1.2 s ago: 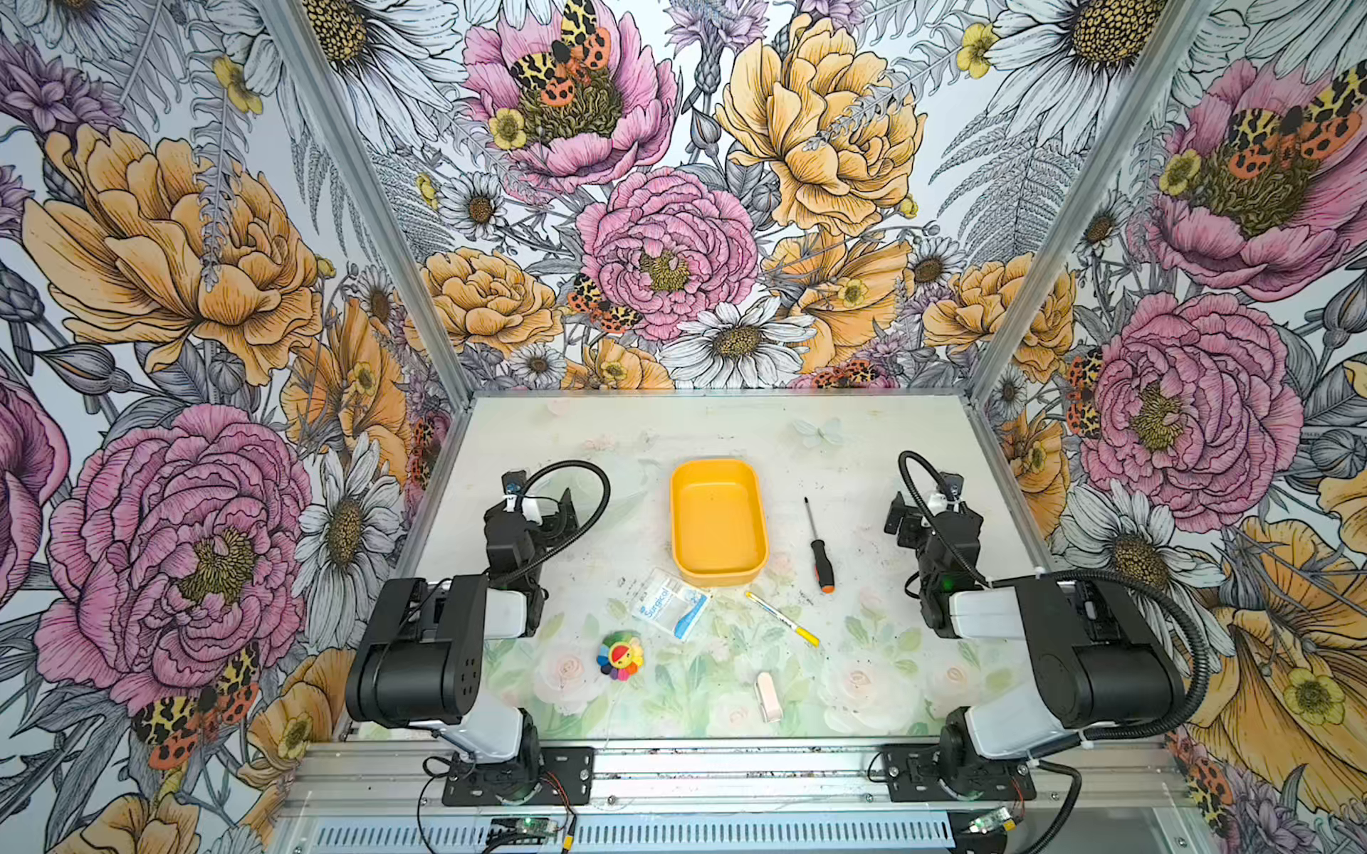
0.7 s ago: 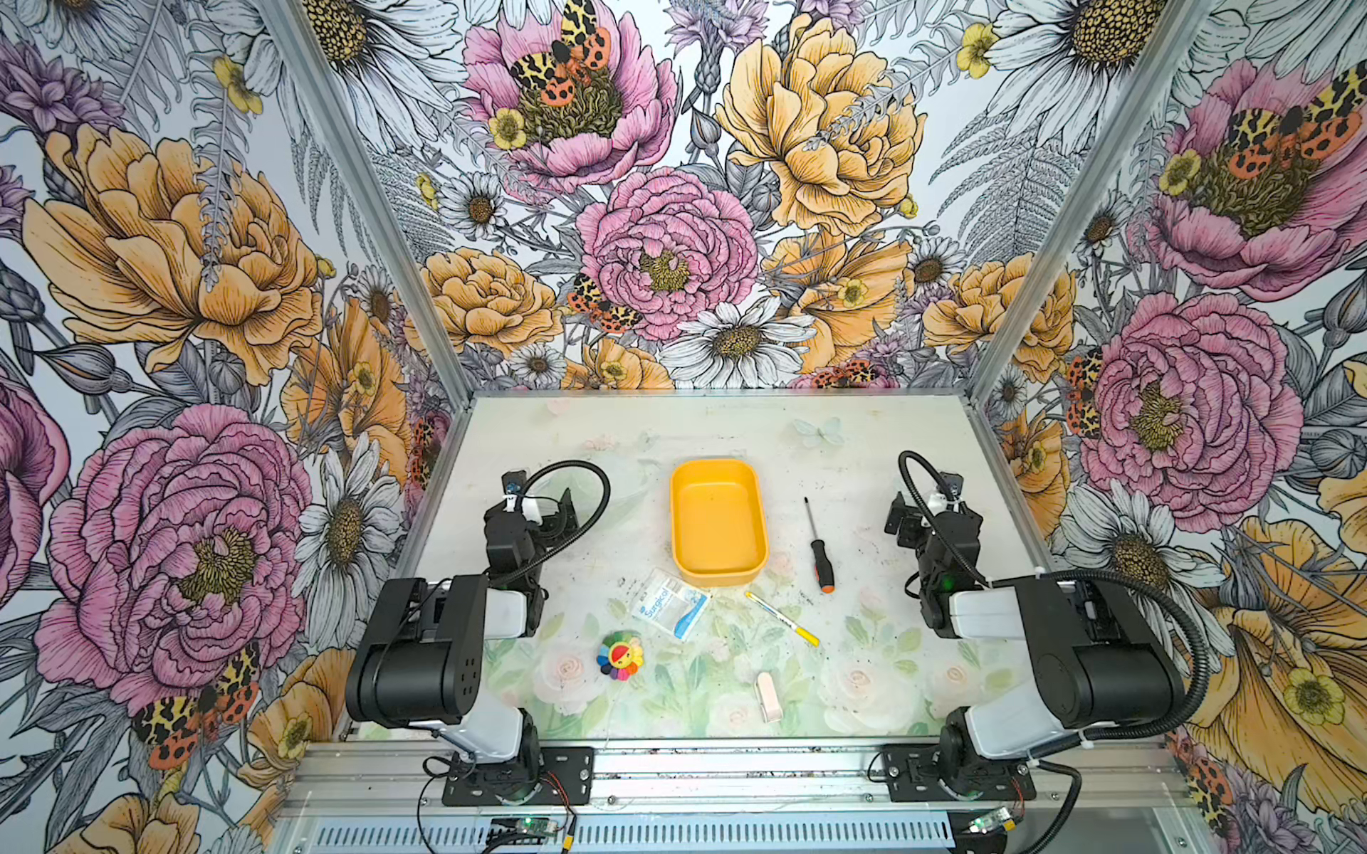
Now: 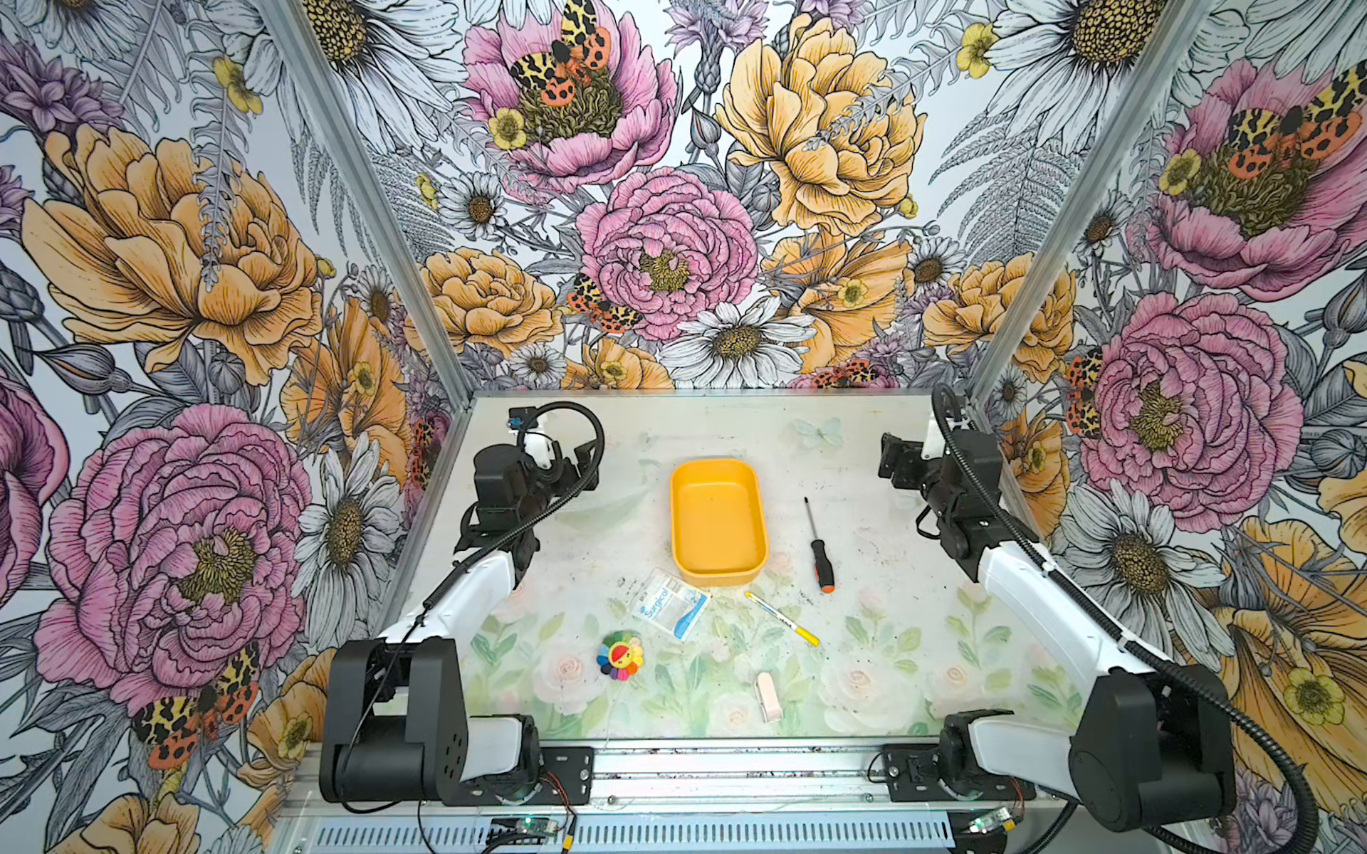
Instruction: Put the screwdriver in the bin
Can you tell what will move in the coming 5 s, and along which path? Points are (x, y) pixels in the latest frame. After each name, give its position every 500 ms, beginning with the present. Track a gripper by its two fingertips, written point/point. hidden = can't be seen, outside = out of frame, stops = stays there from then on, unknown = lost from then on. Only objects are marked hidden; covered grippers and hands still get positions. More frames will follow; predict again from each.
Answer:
black and orange screwdriver: (818, 549) (818, 549) (818, 549) (816, 548) (807, 485) (757, 439) (710, 481) (713, 514) (714, 526) stops
left gripper: (545, 436)/(594, 440) (636, 474)/(655, 478) (656, 481)/(666, 488) (656, 492)/(664, 498) (658, 490)/(667, 496) (655, 481)/(666, 487) stops
right gripper: (882, 436)/(931, 433) (810, 547)/(839, 538) (806, 566)/(837, 560) (810, 571)/(833, 566) (800, 505)/(820, 502) (748, 460)/(769, 458) (703, 504)/(722, 502) (705, 537)/(725, 534) (705, 547)/(726, 545) stops

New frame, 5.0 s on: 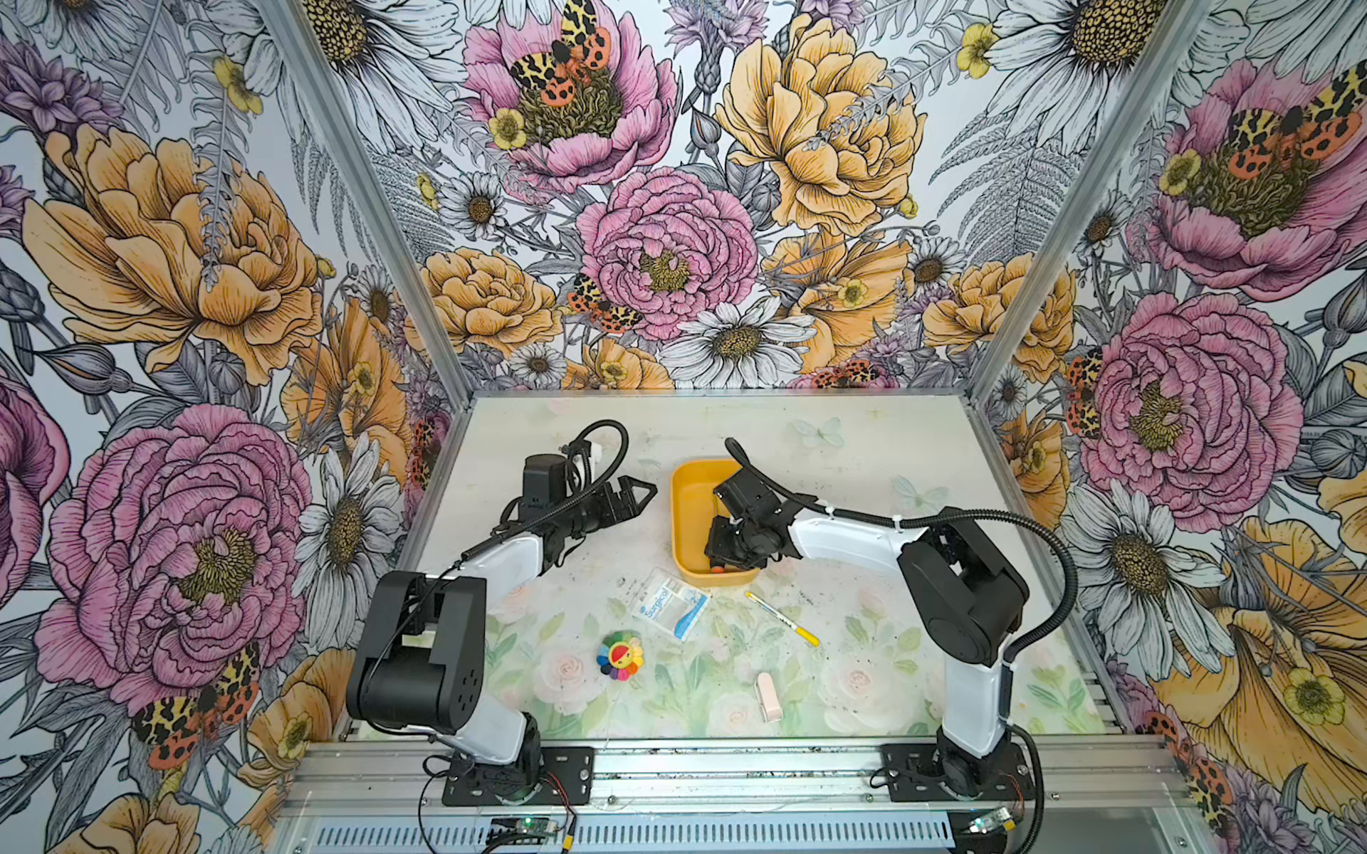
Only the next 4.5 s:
left gripper: (647, 483)/(658, 489) (647, 483)/(658, 489) (647, 483)/(658, 489) (611, 475)/(623, 478) (571, 473)/(584, 473) (559, 481)/(571, 480) (554, 488)/(565, 486) (546, 491)/(571, 490) (528, 488)/(575, 488) (521, 487)/(575, 487)
right gripper: (707, 553)/(726, 551) (701, 548)/(733, 548) (701, 536)/(733, 536) (806, 516)/(842, 515) (886, 513)/(925, 511) (893, 511)/(931, 509) (897, 508)/(936, 506) (895, 506)/(937, 504) (890, 500)/(942, 500) (886, 497)/(944, 497)

